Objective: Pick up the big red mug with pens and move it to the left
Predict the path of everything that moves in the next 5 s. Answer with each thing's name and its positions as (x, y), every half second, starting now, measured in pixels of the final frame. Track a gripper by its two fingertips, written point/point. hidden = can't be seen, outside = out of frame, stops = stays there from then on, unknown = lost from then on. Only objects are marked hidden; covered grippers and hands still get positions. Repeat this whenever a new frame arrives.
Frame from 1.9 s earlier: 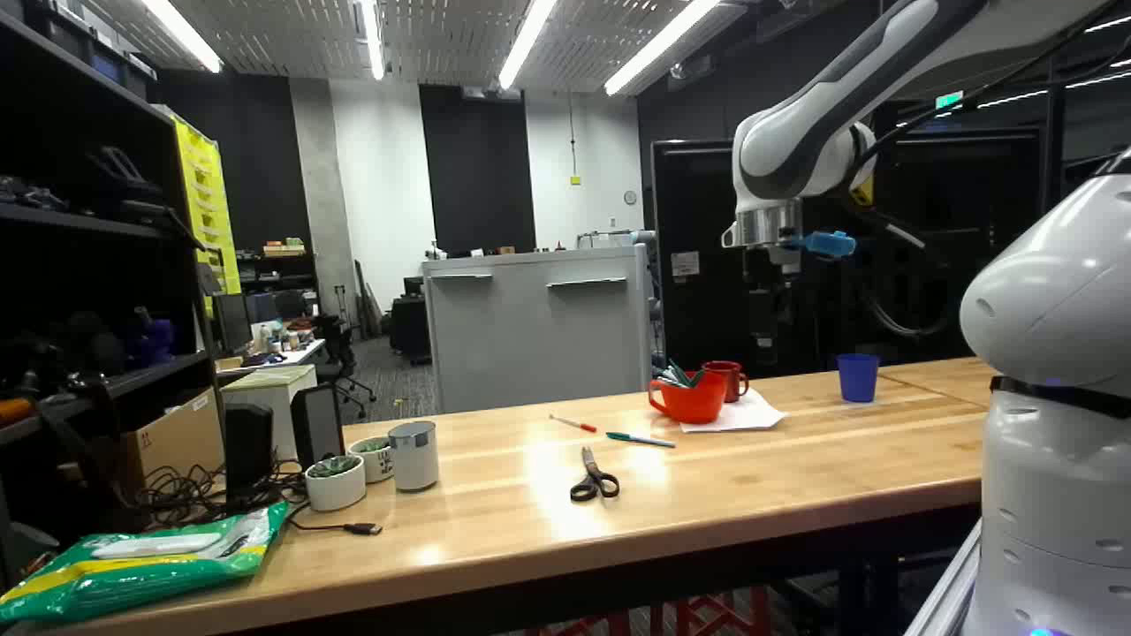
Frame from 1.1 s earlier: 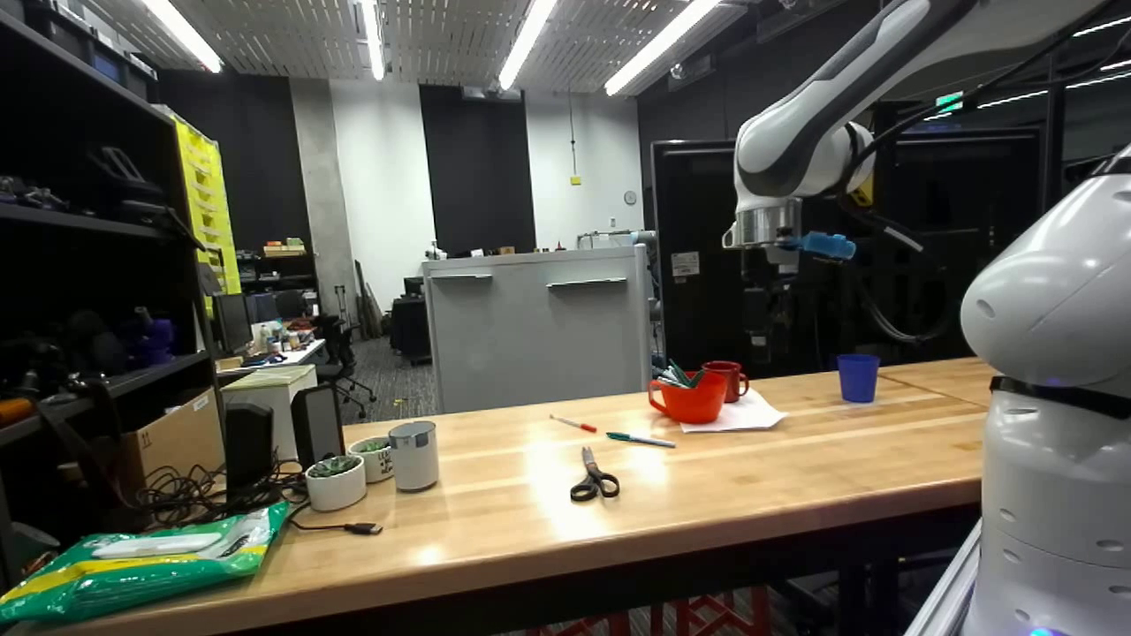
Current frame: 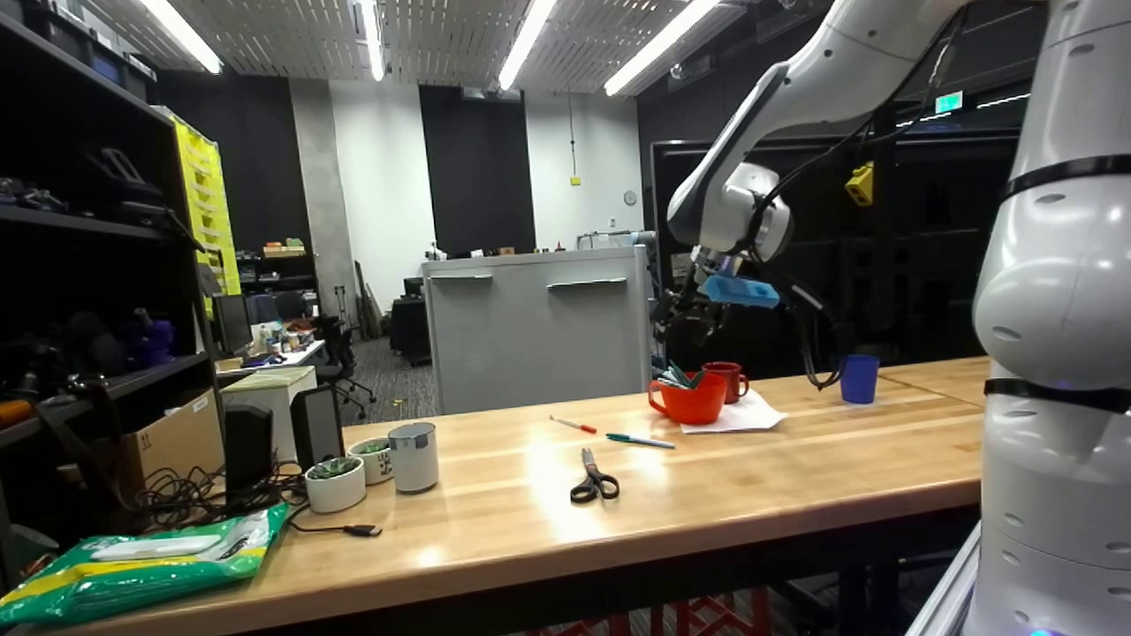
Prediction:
gripper: (695, 344)/(660, 343) (720, 356)/(687, 365) (721, 346)/(688, 357) (723, 348)/(690, 359) (712, 350)/(681, 362) (699, 354)/(670, 364) (693, 349)/(665, 359) (689, 361)/(663, 371) (691, 375)/(664, 385) stops

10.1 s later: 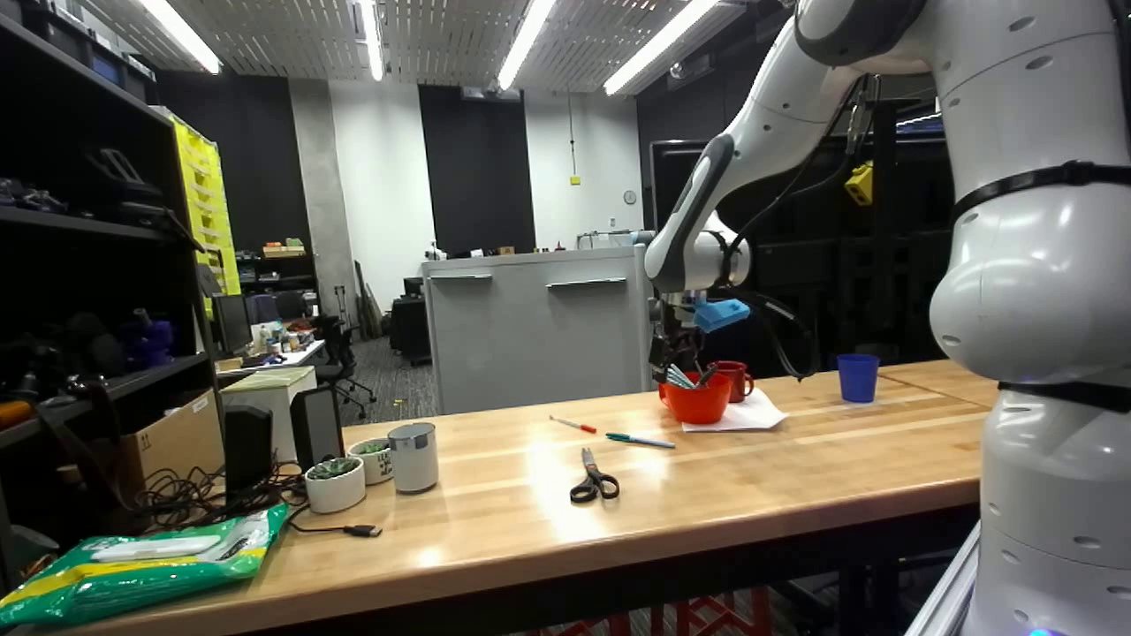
big red mug with pens: (696, 397) (696, 397) (696, 397) (696, 397) (696, 397) (696, 397) (696, 397) (685, 396) (682, 394) (674, 383) (660, 370)
gripper: (687, 371)/(662, 383) (688, 372)/(663, 385) (685, 377)/(661, 390) (685, 385)/(661, 399) (683, 391)/(660, 405) (681, 398)/(659, 412) (675, 405)/(663, 413) (670, 406)/(668, 408) (668, 405)/(667, 406) (663, 399)/(662, 401) (649, 385)/(648, 386)

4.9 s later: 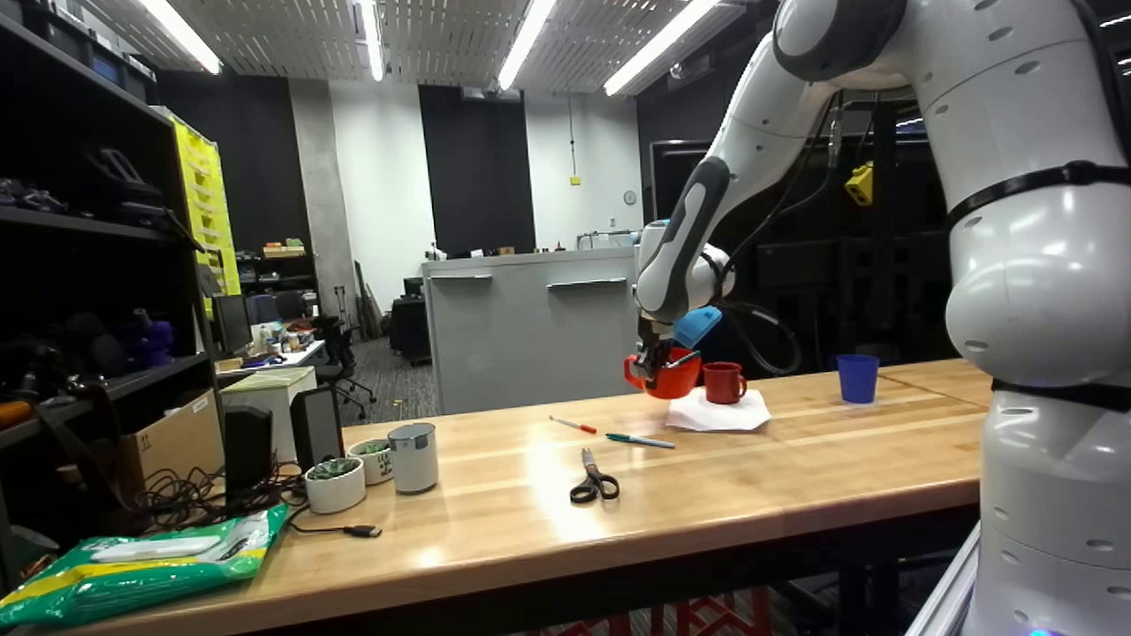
big red mug with pens: (664, 371) (629, 367) (592, 366) (545, 380) (511, 399) (483, 406) (473, 410) (476, 416) (479, 423) stops
gripper: (652, 386)/(651, 388) (626, 381)/(625, 383) (590, 382)/(590, 383) (551, 399)/(551, 400) (528, 413)/(529, 415) (500, 415)/(501, 416) (497, 421)/(499, 422) (501, 432)/(503, 433) (496, 428)/(510, 434) (488, 411)/(516, 423) (497, 375)/(522, 391)

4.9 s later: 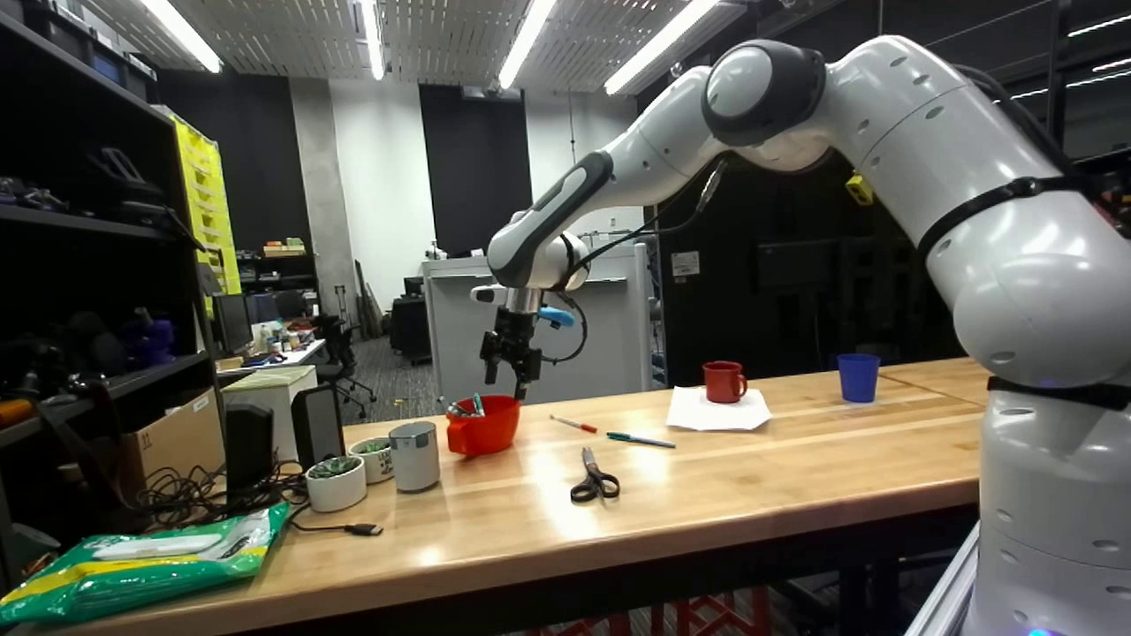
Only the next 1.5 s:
gripper: (491, 385)/(518, 400) (537, 355)/(552, 373) (608, 349)/(610, 366) (662, 352)/(650, 366)

